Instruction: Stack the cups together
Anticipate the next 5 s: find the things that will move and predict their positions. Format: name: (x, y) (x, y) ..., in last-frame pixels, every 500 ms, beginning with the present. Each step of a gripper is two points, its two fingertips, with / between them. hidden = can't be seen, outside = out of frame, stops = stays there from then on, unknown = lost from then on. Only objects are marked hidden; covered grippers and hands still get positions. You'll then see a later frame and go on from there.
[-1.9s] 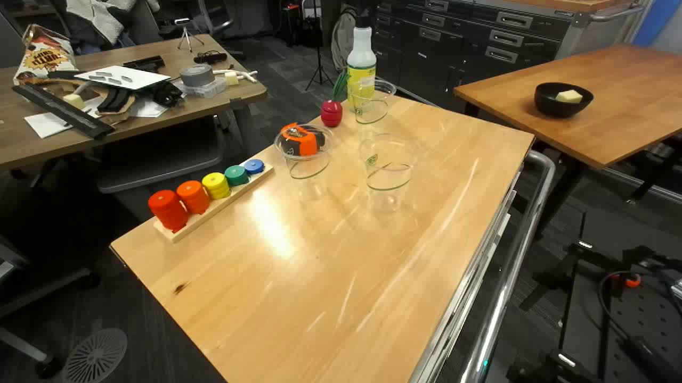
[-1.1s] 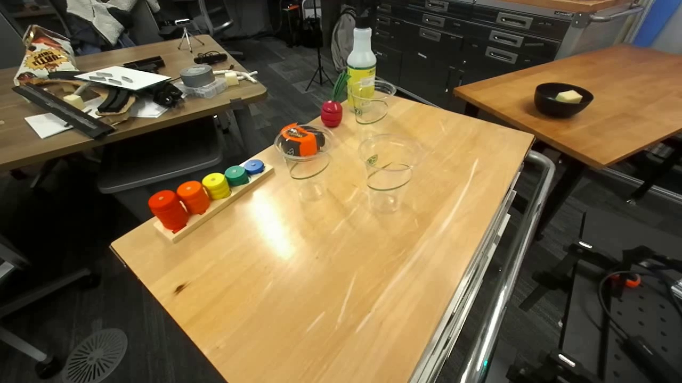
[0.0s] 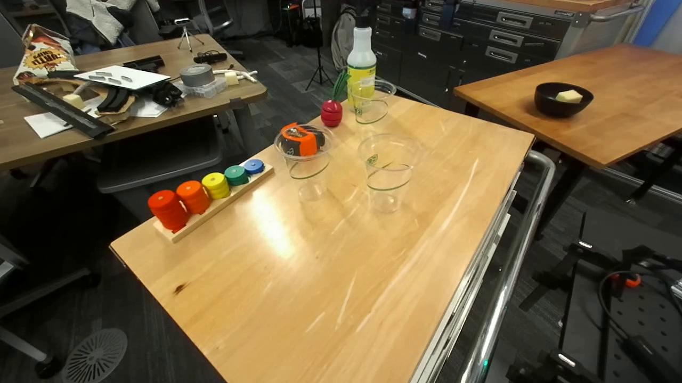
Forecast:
clear plastic cup with green stripe: (372, 110) (372, 110) (372, 110) (372, 109) (371, 101) (372, 87) (369, 30) (380, 23) (411, 58) (427, 98) (420, 120)
gripper: (443, 32)/(412, 38) (423, 58)/(390, 65) (417, 81)/(384, 89) (403, 95)/(380, 100) (388, 92)/(384, 93) (389, 82)/(386, 82) (393, 7)/(390, 7) outside (435, 36)/(432, 35) (448, 82)/(446, 81) (438, 103)/(436, 103)

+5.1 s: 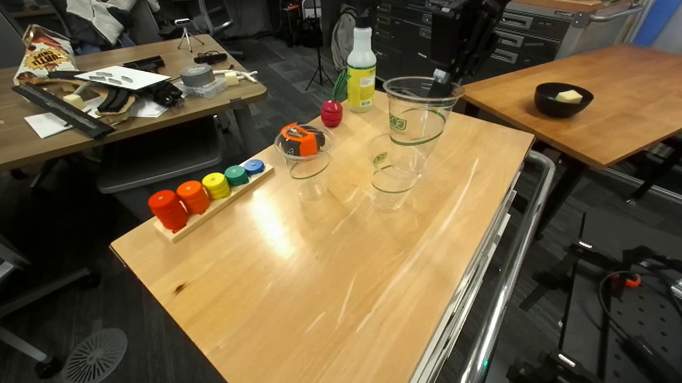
clear plastic cup with green stripe: (419, 122) (400, 128) (390, 166) (390, 166) (390, 166) (390, 167) (390, 165) (389, 150) (383, 78) (329, 72) (297, 96)
clear plastic cup with green stripe: (394, 172) (392, 168) (390, 171) (390, 171) (390, 171) (390, 171) (389, 169) (389, 154) (383, 84) (330, 78) (298, 101)
gripper: (436, 106)/(434, 106) (416, 110)/(414, 110) (419, 107)/(403, 112) (433, 98)/(410, 113) (432, 119)/(409, 137) (415, 137)/(396, 151) (404, 156)/(400, 159) (405, 144)/(403, 145) (402, 73)/(400, 74) (349, 52)/(347, 53) (318, 91)/(316, 91)

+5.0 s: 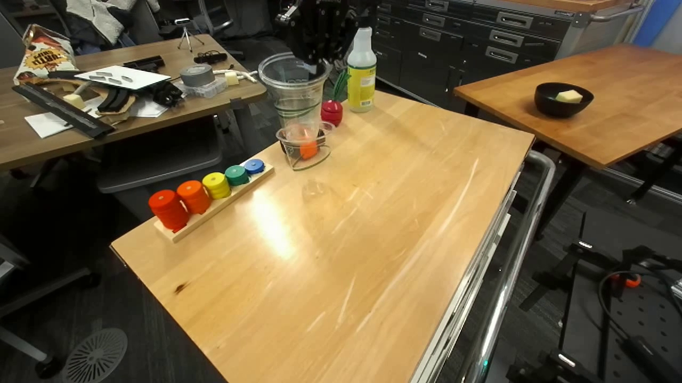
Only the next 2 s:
clear plastic cup with green stripe: (297, 96) (294, 112) (298, 110) (309, 125) (319, 141)
clear plastic cup with green stripe: (298, 101) (295, 117) (299, 115) (310, 130) (320, 145)
gripper: (318, 91)/(316, 91) (312, 107)/(310, 108) (318, 105)/(316, 105) (333, 116)/(330, 118) (344, 97)/(318, 105)

